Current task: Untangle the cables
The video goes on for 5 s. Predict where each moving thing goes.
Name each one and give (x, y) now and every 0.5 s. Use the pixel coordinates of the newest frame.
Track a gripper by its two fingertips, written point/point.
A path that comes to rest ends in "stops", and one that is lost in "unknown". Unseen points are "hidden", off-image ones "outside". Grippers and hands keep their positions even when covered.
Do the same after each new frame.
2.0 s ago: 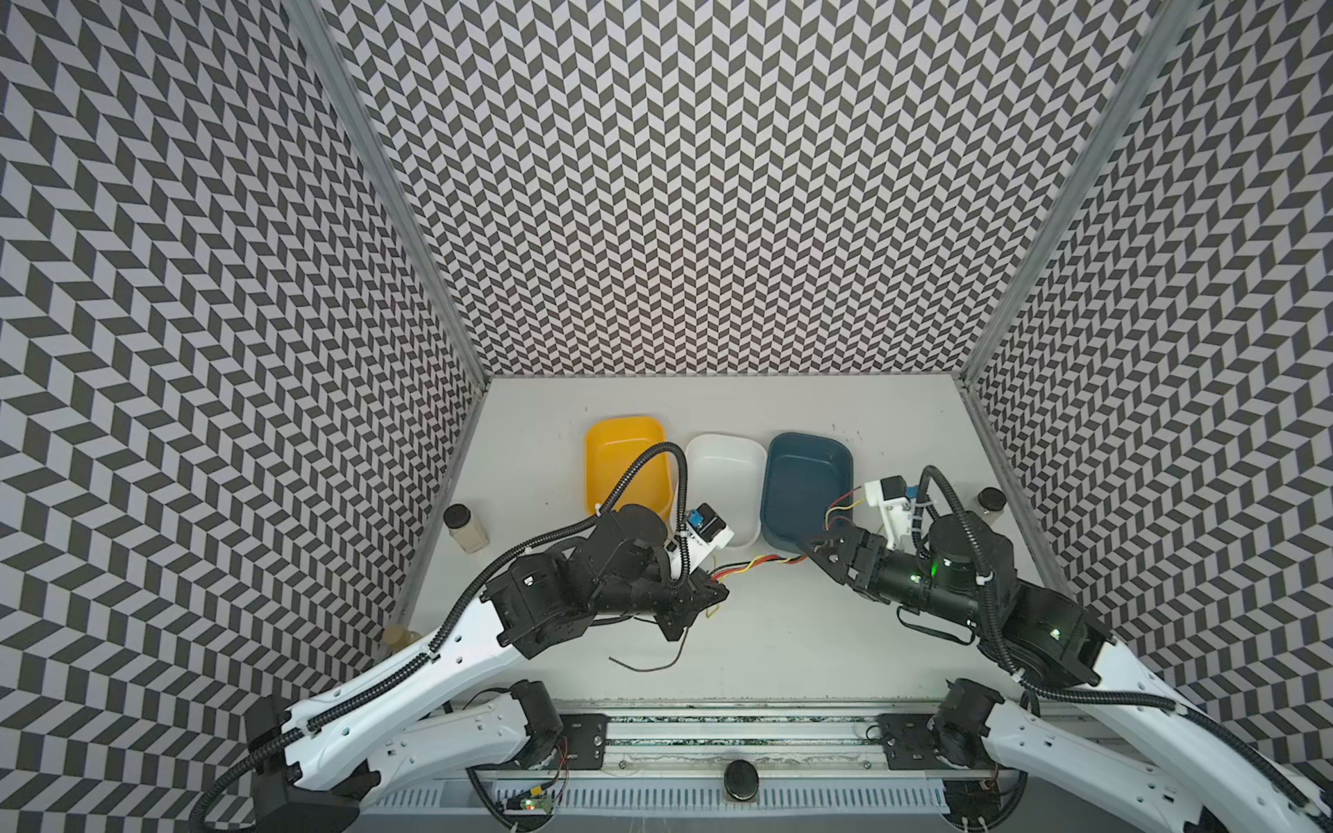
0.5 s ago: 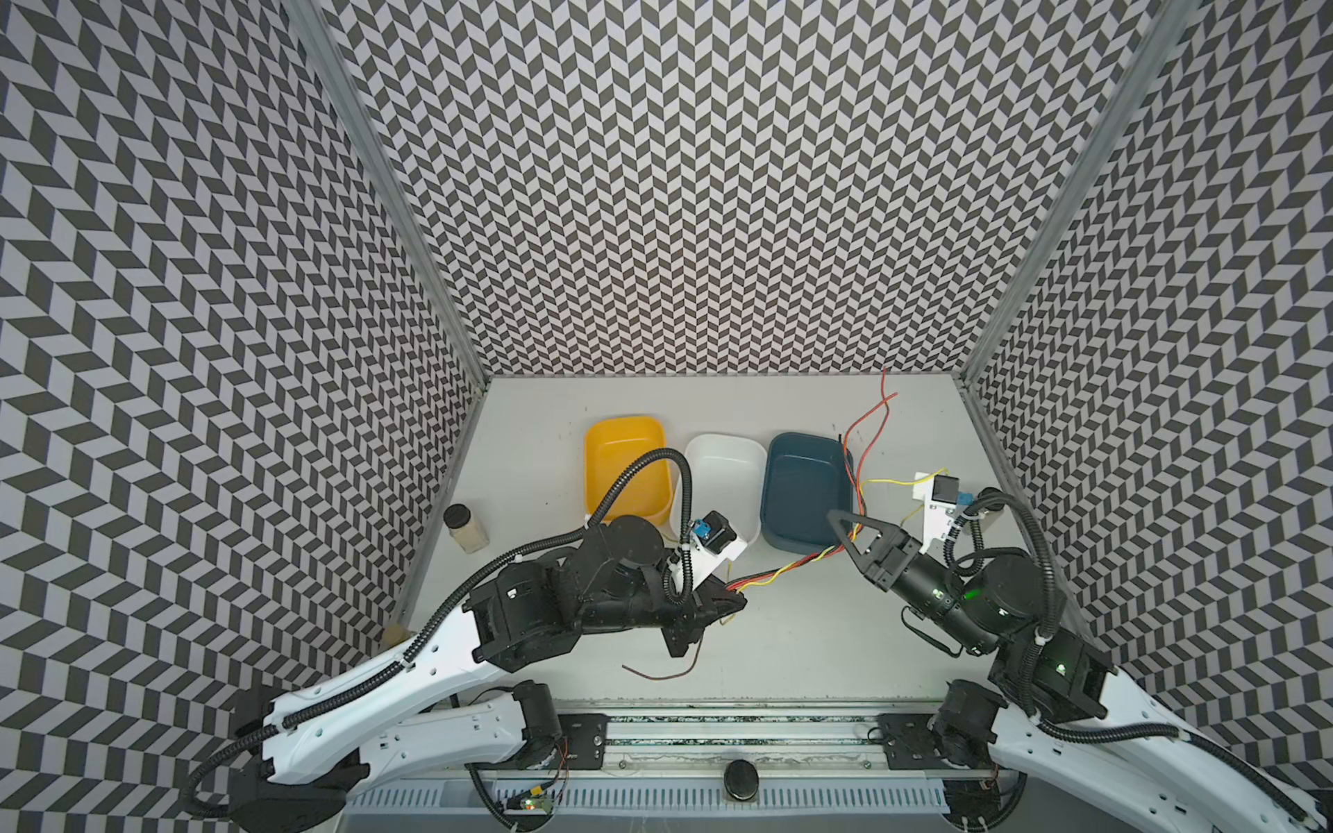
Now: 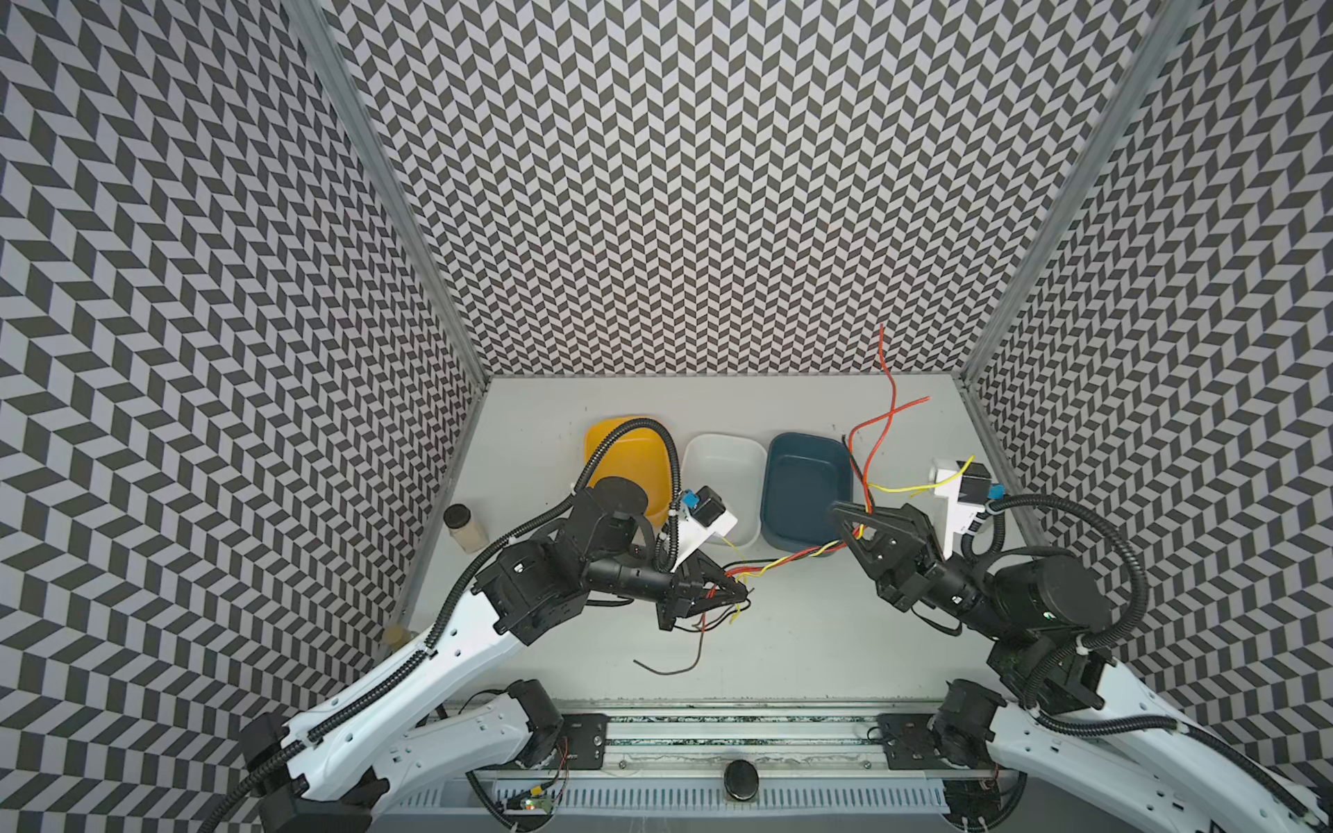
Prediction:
red, yellow and black cable bundle: (812, 548) (848, 516) (845, 498) (827, 496) (854, 500) (845, 530) (824, 531) (802, 502) (797, 492) (789, 487) (783, 484)
thin red cable: (827, 541) (862, 502) (854, 479) (831, 479) (860, 481) (848, 514) (826, 521) (803, 496) (797, 488) (789, 482) (783, 478)
left gripper: (748, 589)/(746, 598) (729, 578)/(738, 609) (750, 575)/(760, 618) (787, 558)/(796, 587) (804, 546)/(804, 556) (797, 563)/(795, 572) (787, 580)/(785, 588) (773, 553)/(772, 561) (770, 542)/(769, 551) (760, 539)/(759, 546) (753, 536)/(753, 544)
right gripper: (833, 504)/(846, 535) (848, 482)/(851, 500) (837, 474)/(835, 483) (819, 473)/(816, 483) (839, 479)/(837, 489) (832, 512)/(836, 528) (863, 475)/(857, 515) (840, 489)/(831, 527) (788, 510)/(784, 531) stops

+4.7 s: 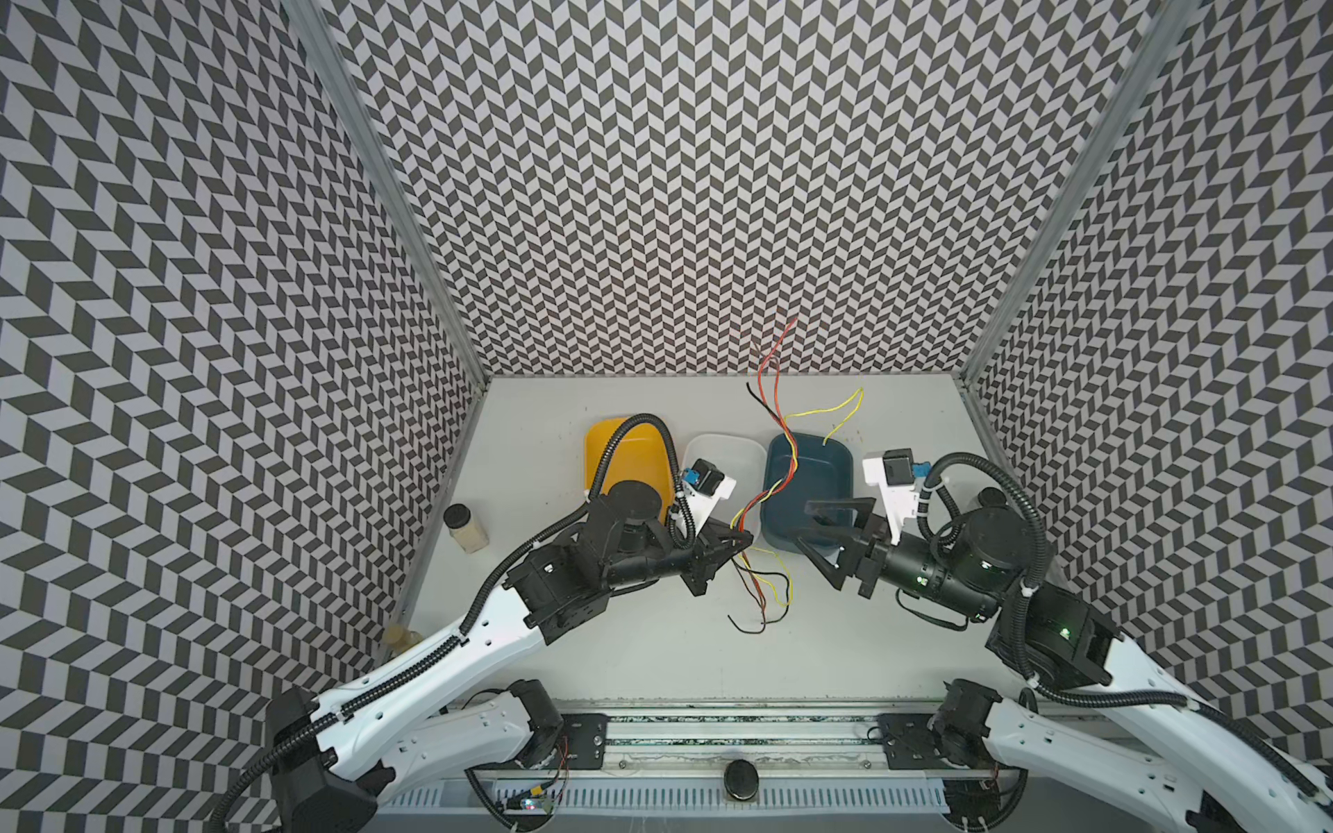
red, yellow and black cable bundle: (781, 483) (785, 485) (785, 485) (783, 484) (777, 487) (772, 497) (766, 506) (765, 507) (772, 513) (790, 509) (791, 508)
thin red cable: (781, 477) (785, 479) (785, 479) (783, 479) (777, 482) (770, 491) (764, 500) (763, 501) (770, 504) (790, 500) (791, 500)
left gripper: (752, 535)/(752, 541) (754, 537)/(754, 545) (754, 538)/(754, 546) (755, 539)/(754, 548) (756, 540)/(754, 549) (755, 542)/(754, 554) (754, 544)/(754, 558) (753, 546)/(752, 553) (757, 551)/(755, 561) (761, 553)/(761, 573) (760, 556)/(759, 572)
right gripper: (804, 504)/(796, 541) (781, 509)/(770, 536) (774, 505)/(762, 527) (765, 501)/(759, 517) (754, 507)/(754, 517) (753, 520)/(753, 528) (752, 533)/(752, 539) (751, 536)/(751, 542) (756, 540)/(756, 546) (769, 539)/(769, 548) (769, 542)/(769, 552)

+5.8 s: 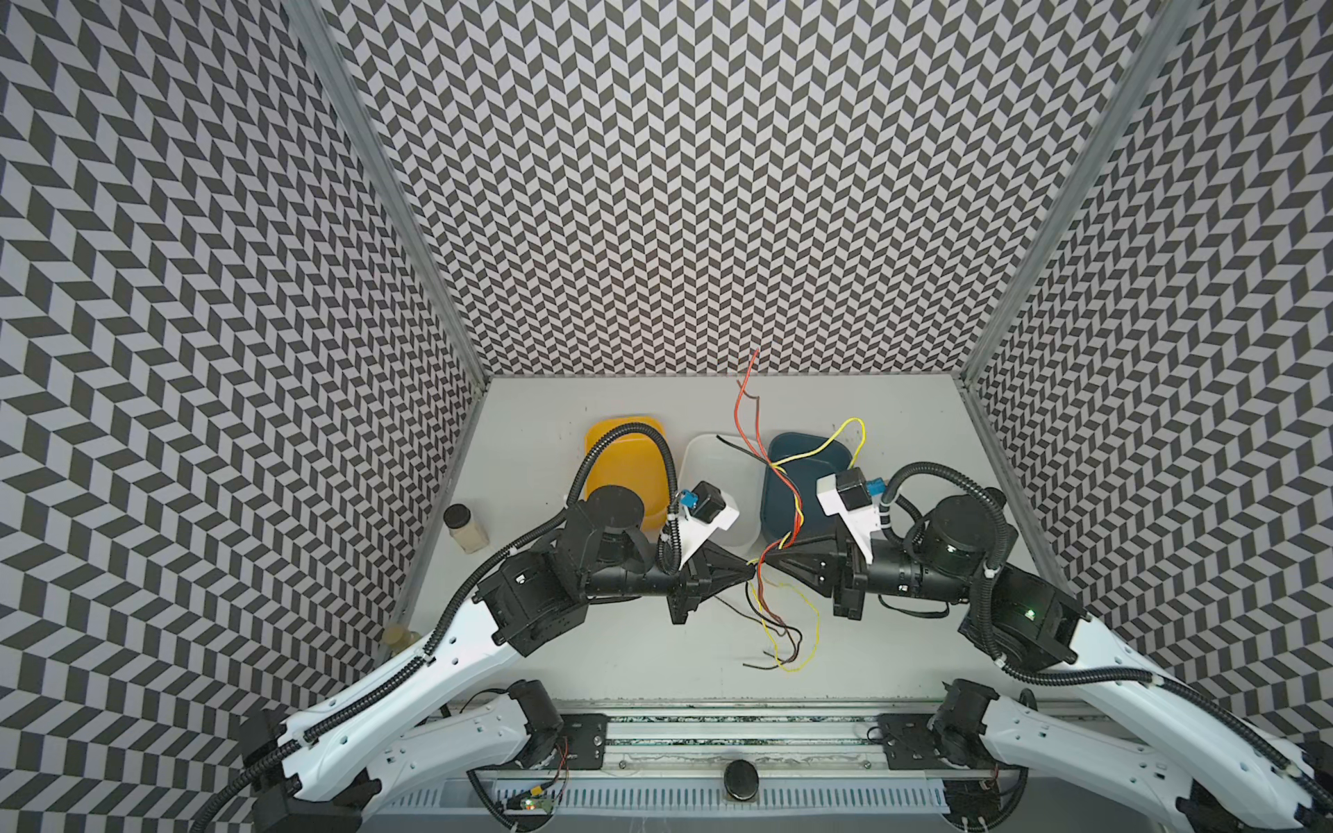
red, yellow and black cable bundle: (785, 512) (767, 491) (760, 483) (763, 484) (772, 486) (781, 501) (780, 510) (771, 520) (769, 532) (774, 530) (779, 517)
thin red cable: (785, 504) (767, 486) (760, 479) (763, 479) (772, 481) (787, 495) (797, 509) (788, 514) (782, 521) (784, 520) (785, 509)
left gripper: (756, 562)/(754, 571) (747, 544)/(747, 553) (745, 537)/(745, 546) (743, 535)/(743, 543) (738, 531)/(738, 538) (740, 528)/(740, 535) (744, 531)/(744, 539) (735, 543)/(735, 551) (729, 553)/(729, 561) (726, 552)/(726, 559) (724, 544)/(724, 550)
right gripper: (766, 552)/(766, 560) (758, 543)/(755, 565) (751, 536)/(746, 556) (752, 533)/(749, 548) (764, 533)/(763, 543) (791, 523)/(791, 531) (821, 509)/(817, 525) (820, 500)/(812, 526) (800, 503)/(796, 526) (785, 499)/(788, 516) (786, 477)/(794, 498)

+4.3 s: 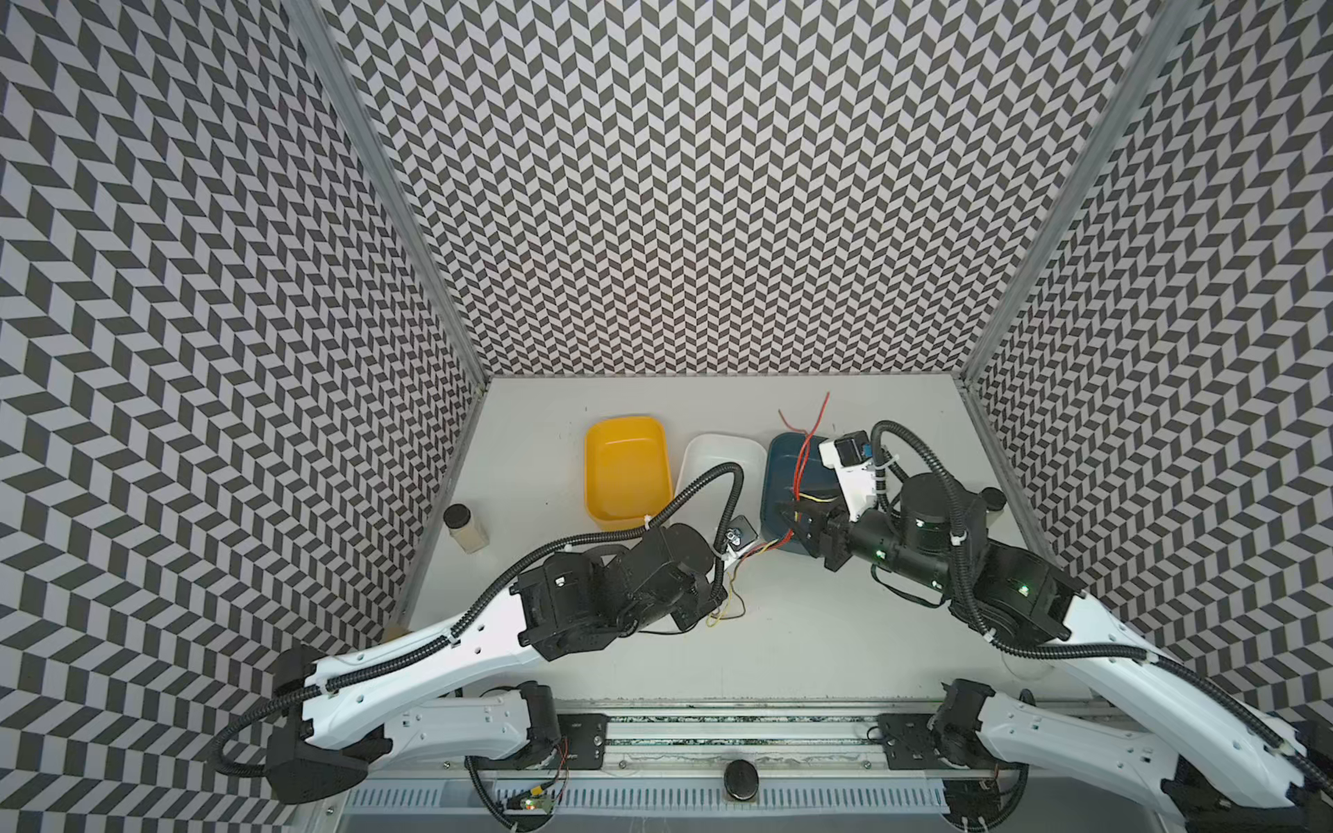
red, yellow and black cable bundle: (771, 537) (779, 519) (779, 516) (767, 514) (758, 516) (760, 513) (766, 509) (773, 511) (780, 513) (771, 516) (731, 514)
thin red cable: (783, 527) (785, 510) (785, 507) (775, 505) (763, 504) (765, 500) (773, 496) (782, 499) (792, 503) (783, 505) (741, 501)
left gripper: (729, 556)/(729, 564) (721, 546)/(721, 552) (730, 541)/(730, 547) (725, 530)/(725, 536) (715, 526)/(715, 532) (717, 529)/(717, 535) (723, 531)/(723, 537) (723, 528)/(723, 534) (723, 526)/(723, 532) (711, 527)/(711, 534) (694, 523)/(694, 529)
right gripper: (787, 508)/(787, 525) (781, 485)/(789, 502) (793, 466)/(801, 493) (814, 459)/(806, 485) (801, 475)/(787, 497) (781, 479)/(777, 498) (781, 471)/(785, 488) (823, 463)/(813, 493) (864, 455)/(841, 498) (914, 436)/(866, 467) (961, 416)/(898, 433)

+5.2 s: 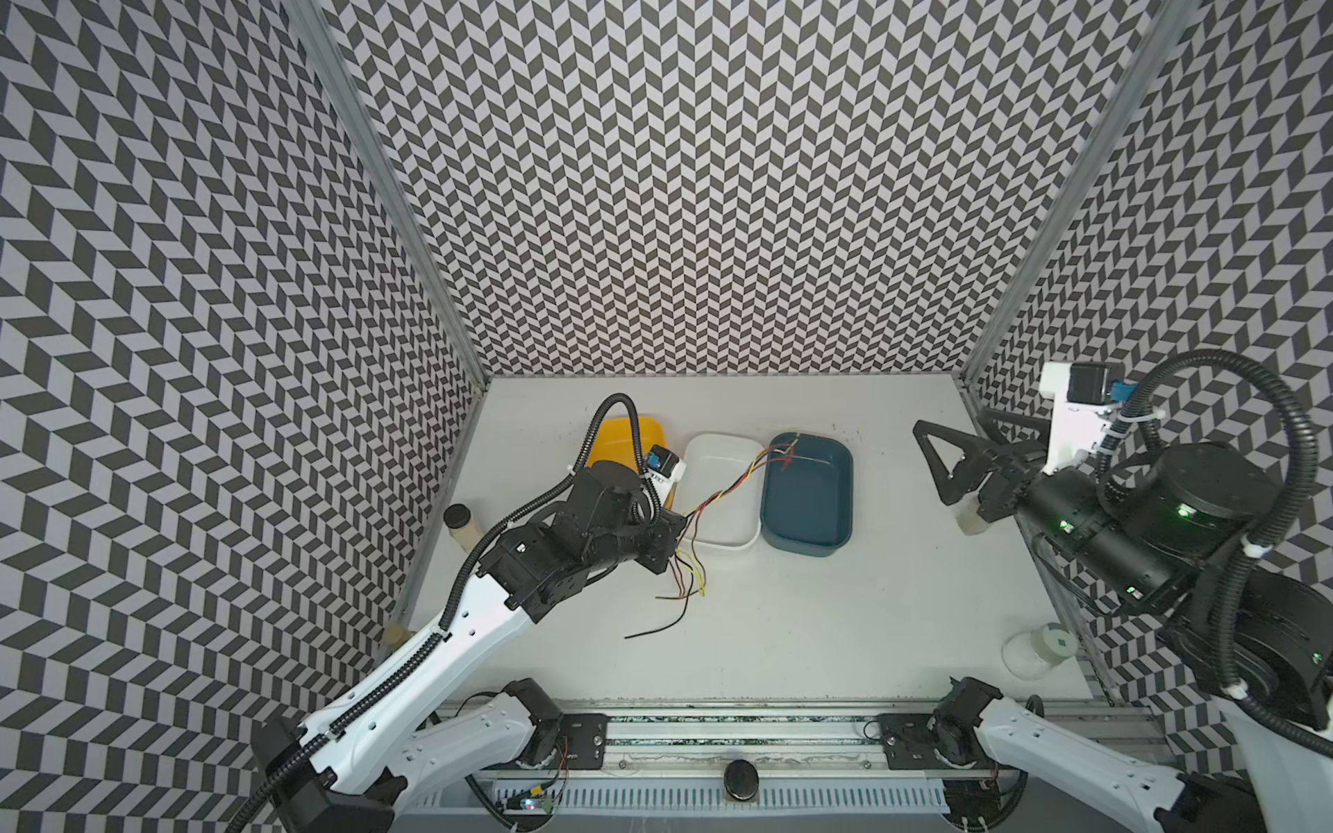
red, yellow and black cable bundle: (710, 512) (721, 512) (731, 509) (741, 507) (745, 506) (737, 508) (732, 520) (750, 527) (733, 525) (710, 523) (657, 502)
thin red cable: (719, 498) (729, 496) (738, 495) (748, 494) (752, 495) (754, 497) (792, 518) (831, 514) (856, 485) (912, 464) (890, 477)
left gripper: (687, 519)/(687, 525) (704, 516)/(704, 523) (709, 520)/(709, 526) (713, 524)/(713, 530) (716, 526)/(716, 533) (710, 524)/(710, 530) (698, 523)/(698, 529) (706, 533)/(706, 539) (685, 533)/(685, 539) (669, 525)/(669, 531) (624, 521)/(627, 526)
right gripper: (979, 410)/(914, 425) (771, 516)/(758, 529) (755, 521)/(739, 539) (738, 526)/(720, 550) (729, 527)/(716, 547) (734, 529)/(730, 537) (790, 516)/(790, 522) (846, 496)/(844, 502) (896, 464)/(891, 469) (954, 446)/(950, 450) (924, 448)/(920, 452)

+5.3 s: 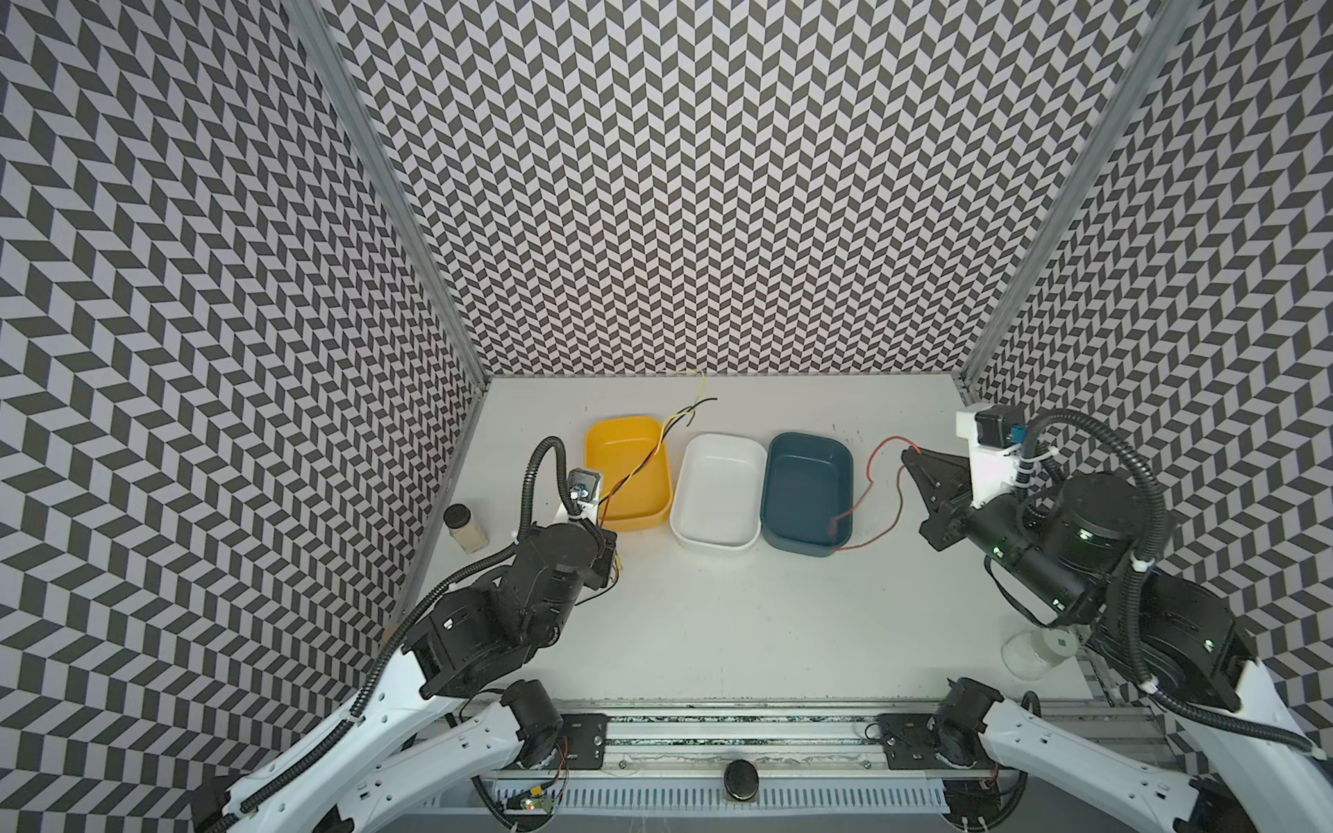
red, yellow and black cable bundle: (625, 489) (596, 456) (580, 441) (576, 436) stops
thin red cable: (877, 485) (806, 482) (749, 459) (693, 442) (661, 453) (642, 473) (623, 429) (623, 452) (627, 471) stops
left gripper: (598, 519)/(602, 523) (557, 511)/(563, 514) (539, 503)/(545, 505) stops
right gripper: (906, 450)/(902, 454) (830, 443)/(827, 448) (761, 412)/(759, 418) (698, 396)/(696, 402) (658, 411)/(656, 418) (629, 437)/(627, 444) (617, 394)/(615, 400) (617, 407)/(614, 413) (625, 434)/(623, 440) (630, 445)/(628, 453) (633, 452)/(631, 460)

